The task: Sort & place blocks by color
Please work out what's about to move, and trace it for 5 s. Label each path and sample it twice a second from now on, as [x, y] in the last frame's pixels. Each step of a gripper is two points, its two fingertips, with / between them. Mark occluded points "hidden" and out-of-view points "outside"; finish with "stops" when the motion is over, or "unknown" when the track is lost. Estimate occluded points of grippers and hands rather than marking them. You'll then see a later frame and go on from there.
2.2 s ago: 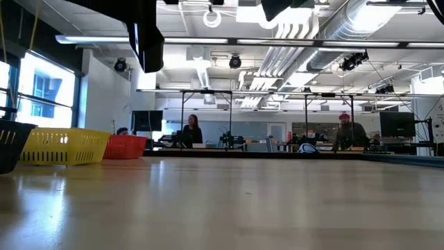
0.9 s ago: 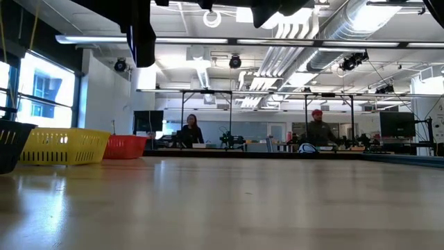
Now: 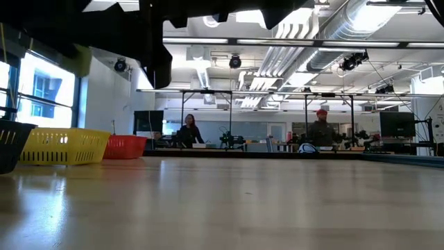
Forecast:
yellow block: [74, 59] [98, 71] [107, 88] [108, 111] [112, 126] hidden hidden hidden hidden hidden hidden
robot's left gripper: [88, 55]/[83, 56] [112, 77]/[111, 79] [114, 80]/[114, 81] [112, 107]/[112, 108] [114, 112]/[117, 115] [117, 115]/[122, 118] [127, 107]/[131, 109] [131, 103]/[133, 106] stops
robot's right gripper: outside/[19, 13] outside outside outside/[68, 63] [234, 164]/[247, 177] [327, 90]/[334, 109] outside outside outside outside outside

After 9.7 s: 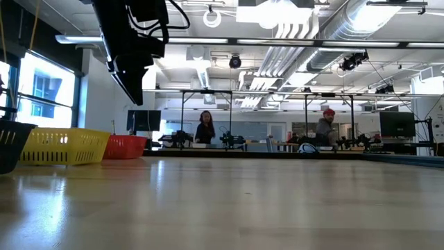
long wooden block: hidden hidden [357, 90] [283, 74] [228, 54] [203, 43] [193, 38] [183, 34] [182, 38] [174, 36] [168, 38]
robot's left gripper: [137, 102]/[140, 104] [136, 104]/[139, 104] [136, 98]/[138, 90] [172, 65]/[179, 49] [185, 50]/[193, 30] [190, 46]/[190, 28] [181, 25]/[167, 12] [183, 26]/[169, 14] [177, 33]/[164, 19] [176, 33]/[164, 20] [177, 38]/[166, 28]
robot's right gripper: outside outside outside [289, 93]/[288, 89] [229, 71]/[229, 67] [213, 65]/[214, 63] [214, 67]/[216, 67] [187, 51]/[191, 53] [185, 53]/[190, 55] [180, 57]/[186, 60] [169, 49]/[175, 54]

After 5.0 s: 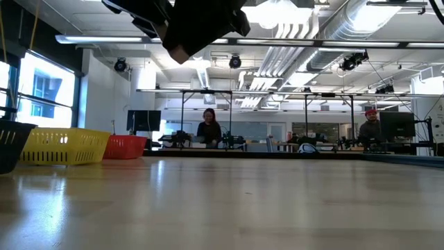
long wooden block: [168, 38] [169, 38] [92, 68] hidden hidden hidden hidden hidden hidden hidden hidden
robot's left gripper: [177, 38]/[166, 28] [172, 39]/[165, 33] [104, 70]/[92, 63] outside outside outside outside outside outside outside outside
robot's right gripper: [169, 49]/[175, 54] [169, 49]/[176, 54] [167, 43]/[184, 60] [167, 41]/[185, 58] [168, 41]/[185, 58] [173, 45]/[189, 60] [228, 67]/[233, 67] [268, 34]/[274, 29] [310, 80]/[313, 74] [324, 38]/[325, 49] [355, 21]/[349, 42]

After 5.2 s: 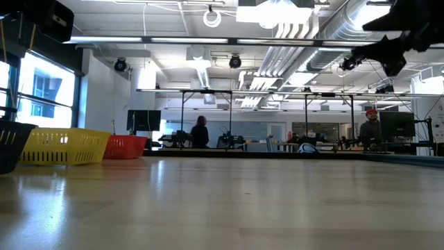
robot's left gripper: outside [59, 5]/outside [84, 29]/[69, 19] [101, 41]/[94, 36] stops
robot's right gripper: [361, 29]/[351, 49] [371, 41]/[356, 61] [372, 45]/[356, 62] stops

